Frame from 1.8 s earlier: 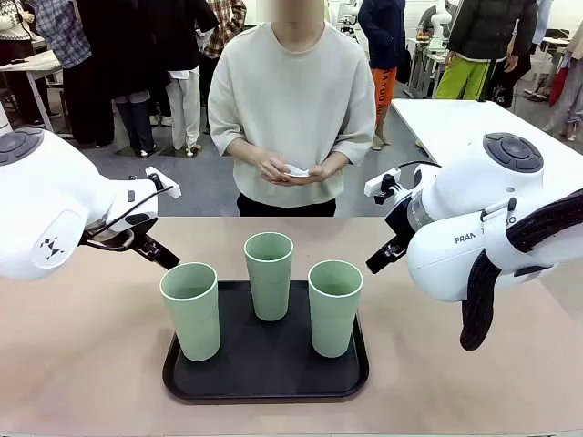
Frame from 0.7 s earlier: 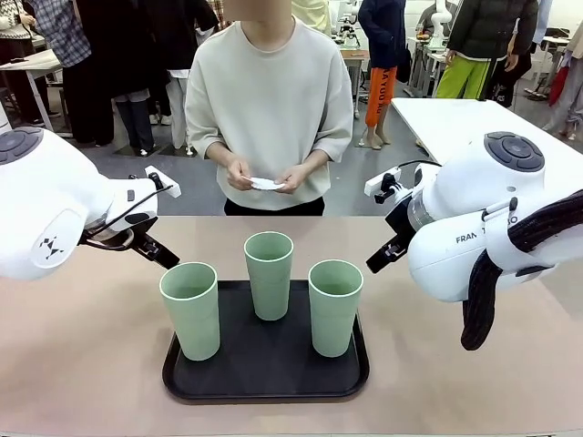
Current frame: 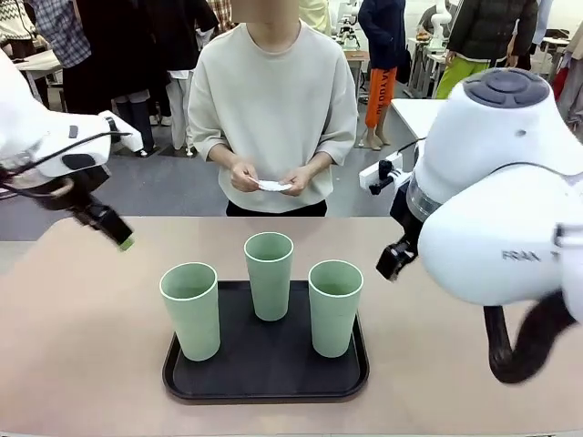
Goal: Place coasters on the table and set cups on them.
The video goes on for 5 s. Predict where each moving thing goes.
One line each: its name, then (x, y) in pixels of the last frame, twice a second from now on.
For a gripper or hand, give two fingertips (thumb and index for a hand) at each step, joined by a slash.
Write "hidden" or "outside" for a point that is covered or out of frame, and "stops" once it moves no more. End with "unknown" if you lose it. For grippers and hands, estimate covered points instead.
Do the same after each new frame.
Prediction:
white scalloped coaster: (269, 185) (270, 183) (272, 182) (272, 183) (272, 184) (271, 185) (201, 211) (109, 246) (107, 254) stops
hand on the left: (257, 178)/(258, 186) (258, 177)/(260, 185) (260, 177)/(261, 184) (261, 178)/(261, 185) (262, 180)/(261, 188) (261, 184)/(259, 191) (195, 208)/(188, 210) (107, 238)/(94, 233) (128, 239)/(113, 236) (237, 188)/(237, 198) (255, 190)/(253, 197)
hand on the right: (281, 182)/(281, 192) (281, 181)/(282, 190) (281, 179)/(283, 188) (282, 180)/(284, 189) (285, 181)/(285, 189) (288, 183)/(286, 190) (289, 186)/(288, 192) (293, 187)/(294, 193) (290, 186)/(290, 193) (282, 183)/(281, 190) (273, 188)/(274, 194)
robot's left gripper: (129, 243)/(94, 219) (77, 297)/(40, 270) (82, 290)/(45, 269) (46, 231)/(26, 251) outside outside (4, 224)/outside outside outside outside outside
robot's right gripper: (427, 245)/(390, 272) (474, 292)/(426, 328) (459, 273)/(412, 294) (480, 233)/(453, 212) (543, 283)/(528, 253) (581, 298)/(578, 268) outside/(579, 273) stops

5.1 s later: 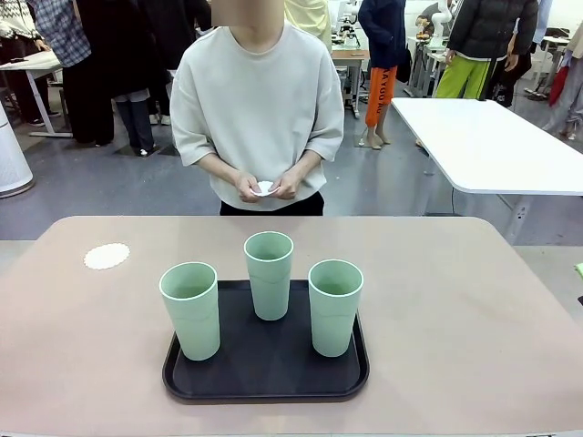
white scalloped coaster: (265, 188) (266, 186) (275, 184) (280, 183) (283, 183) (284, 183) (283, 182) (283, 181) stops
hand on the left: (259, 190)/(256, 197) (260, 188)/(258, 195) (267, 183)/(269, 190) (271, 183)/(273, 190) (274, 183)/(277, 190) (276, 182)/(279, 189) (275, 180)/(277, 187) (274, 177)/(277, 185) (273, 177)/(276, 185) stops
hand on the right: (271, 188)/(272, 195) (271, 186)/(273, 193) (281, 183)/(284, 190) (287, 181)/(289, 189) stops
robot's left gripper: outside (16, 264)/(38, 229) (28, 265)/(51, 228) (46, 260)/(65, 220) (97, 248)/(105, 211) (133, 315)/(152, 280) (133, 312)/(154, 277) (149, 315)/(168, 279) (151, 319)/(172, 283) (159, 323)/(181, 286) (165, 326)/(188, 289)

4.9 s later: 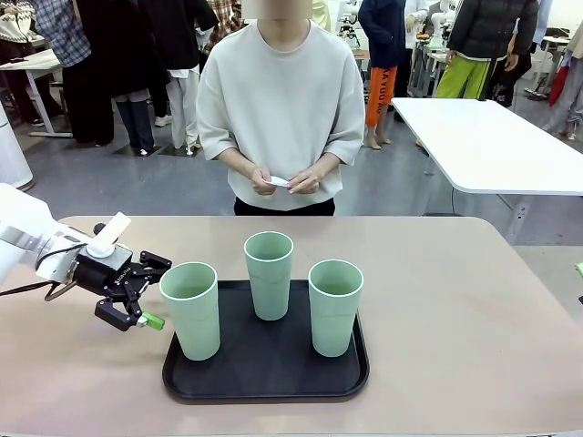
robot's left gripper: (164, 325)/(187, 289) (167, 328)/(191, 292) (167, 328)/(190, 293) (162, 329)/(187, 293) (158, 327)/(186, 289) (173, 322)/(200, 286) (177, 333)/(205, 299) (181, 337)/(209, 303) (184, 334)/(213, 302) (181, 338)/(212, 307) (183, 347)/(217, 316)

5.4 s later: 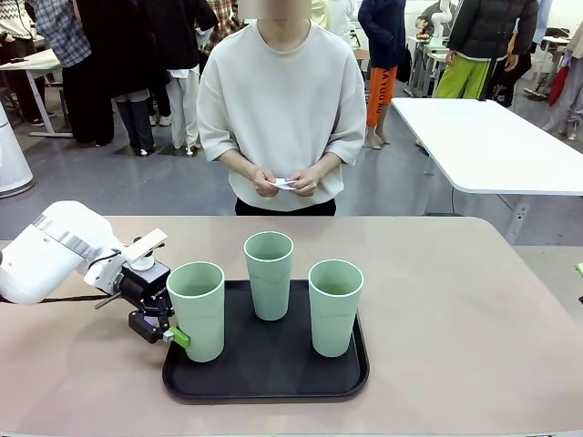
light green cup: (198, 310) (191, 301) (156, 252) (119, 222) (105, 215) (75, 209) (44, 203) (41, 204) (63, 202) (86, 199) (90, 205)
robot's left gripper: (198, 340)/(219, 320) (203, 337)/(214, 326) (158, 292)/(187, 263) (109, 251)/(135, 222) (109, 251)/(135, 223) (54, 242)/(78, 217) (43, 232)/(61, 211) (44, 233)/(62, 212) (75, 226)/(86, 207) (96, 221)/(103, 205) (98, 225)/(105, 210)

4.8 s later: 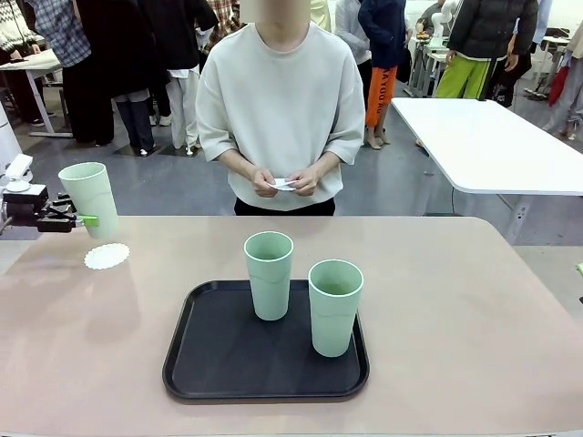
light green cup: (91, 200) (89, 212) (90, 215) (91, 219) (92, 222) (93, 223) stops
robot's left gripper: (99, 222)/(106, 206) (96, 234)/(104, 218) (96, 239)/(105, 222) (97, 240)/(106, 224) (98, 242)/(106, 226) (98, 244)/(107, 228) (97, 247)/(107, 229) (95, 251)/(107, 231) (93, 256)/(106, 236) (87, 261)/(102, 241) (55, 262)/(72, 241)

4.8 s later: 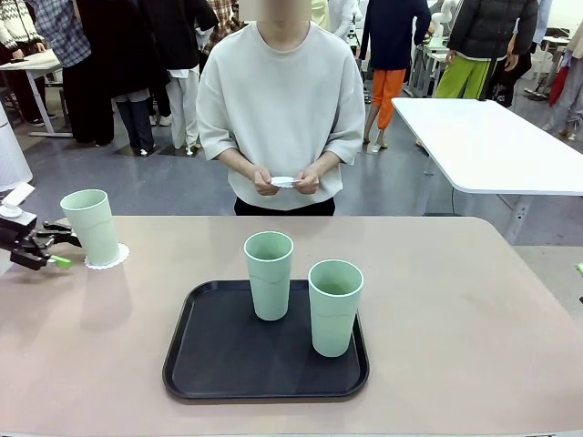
robot's left gripper: (71, 265)/(87, 244) (19, 249)/(44, 222) (18, 229)/(46, 198) (33, 215)/(32, 187) (30, 219)/(29, 191) (32, 217)/(30, 190) (42, 235)/(25, 222) (3, 246)/outside outside outside outside

